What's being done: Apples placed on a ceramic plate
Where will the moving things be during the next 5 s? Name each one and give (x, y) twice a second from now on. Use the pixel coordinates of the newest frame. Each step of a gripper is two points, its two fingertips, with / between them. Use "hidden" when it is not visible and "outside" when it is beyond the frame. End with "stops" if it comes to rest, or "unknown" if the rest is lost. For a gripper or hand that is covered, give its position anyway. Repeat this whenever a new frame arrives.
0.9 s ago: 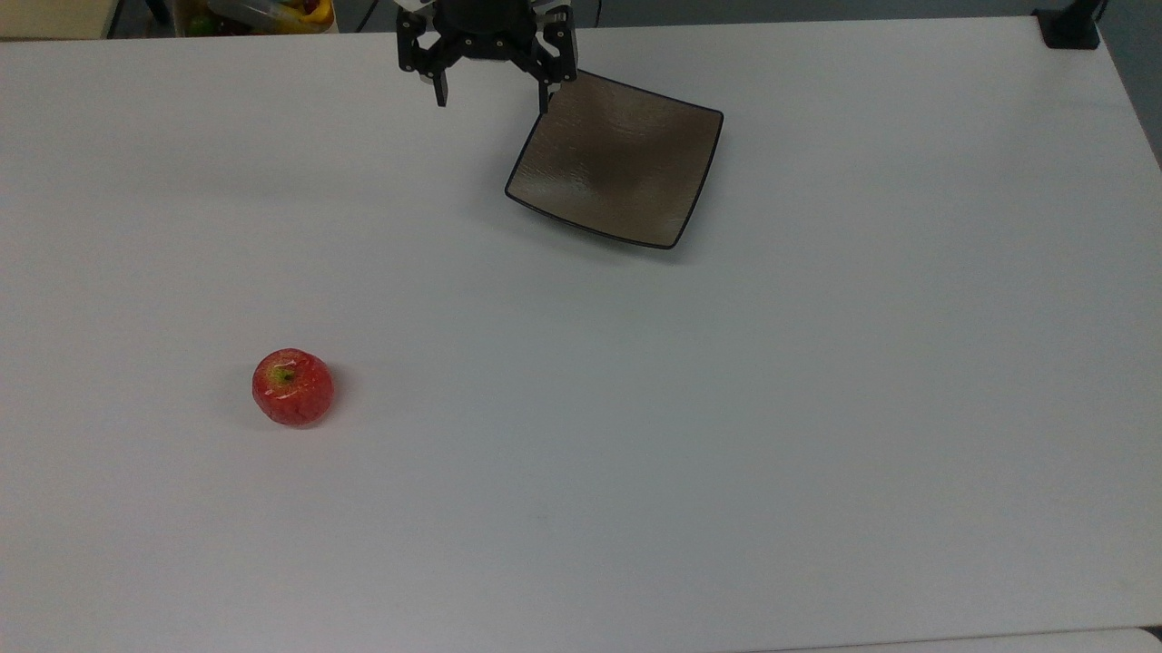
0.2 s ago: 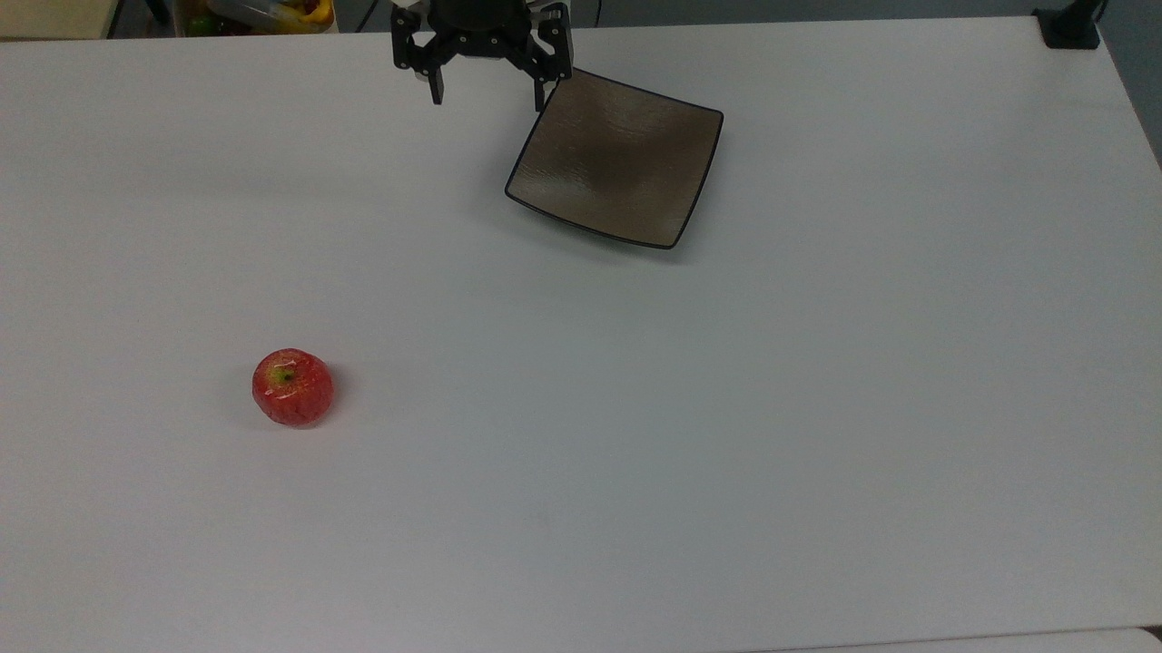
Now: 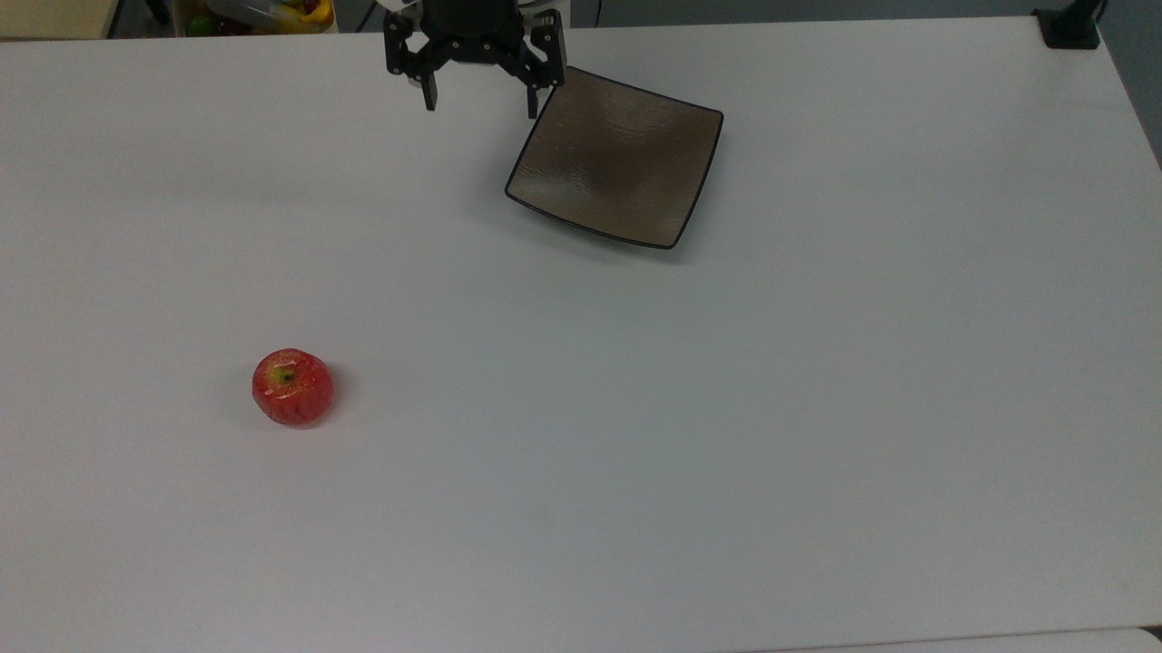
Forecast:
red apple: (292, 388) (292, 388) (292, 388) (292, 388) (292, 388) (287, 388) (266, 387) (344, 352) (519, 258) (607, 173) (621, 144)
gripper: (436, 104)/(528, 111) (352, 177)/(443, 193) (279, 289)/(364, 312) (233, 332)/(317, 357) (236, 358)/(319, 382) (247, 373)/(318, 392) (233, 377)/(295, 394) (305, 350)/(372, 363) (484, 265)/(552, 266) (597, 153)/(656, 146) (594, 144)/(648, 132)

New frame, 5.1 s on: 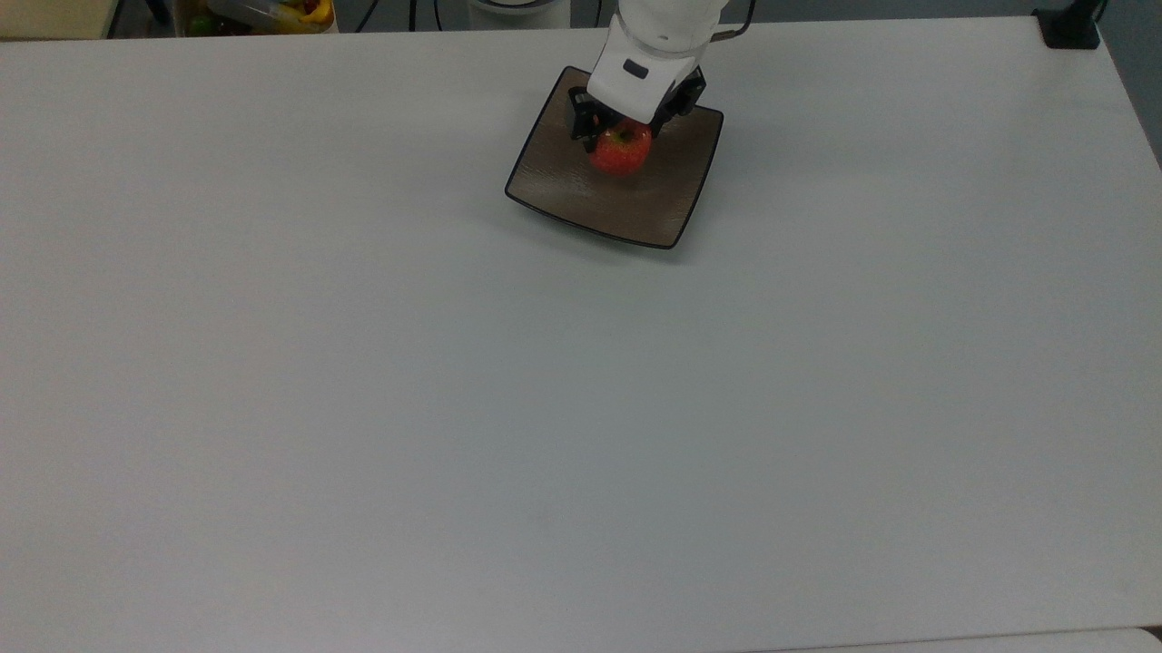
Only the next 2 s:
gripper: (591, 144)/(649, 132) (591, 145)/(649, 132) (585, 144)/(657, 128) (583, 144)/(656, 129) (483, 122)/(573, 129)

